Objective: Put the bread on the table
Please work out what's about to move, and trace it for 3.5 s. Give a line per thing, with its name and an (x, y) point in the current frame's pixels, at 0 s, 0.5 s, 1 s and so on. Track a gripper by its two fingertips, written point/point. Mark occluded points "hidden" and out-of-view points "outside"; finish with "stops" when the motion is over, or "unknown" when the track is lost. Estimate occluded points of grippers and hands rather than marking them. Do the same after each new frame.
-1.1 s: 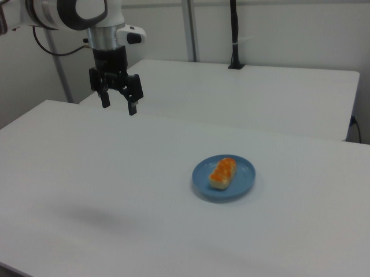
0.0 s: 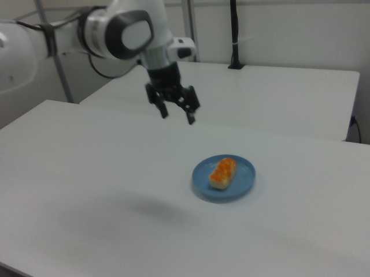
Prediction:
orange-topped bread loaf: (223, 173) (223, 173) (219, 169) (211, 159) (192, 153) (143, 161) (129, 185) (117, 204)
gripper: (192, 122)/(168, 117) (228, 159)/(204, 155) (237, 171)/(215, 167) (233, 165)/(221, 163) (202, 145)/(187, 143) (151, 160)/(136, 158) (125, 188)/(109, 186) (126, 181)/(104, 177)

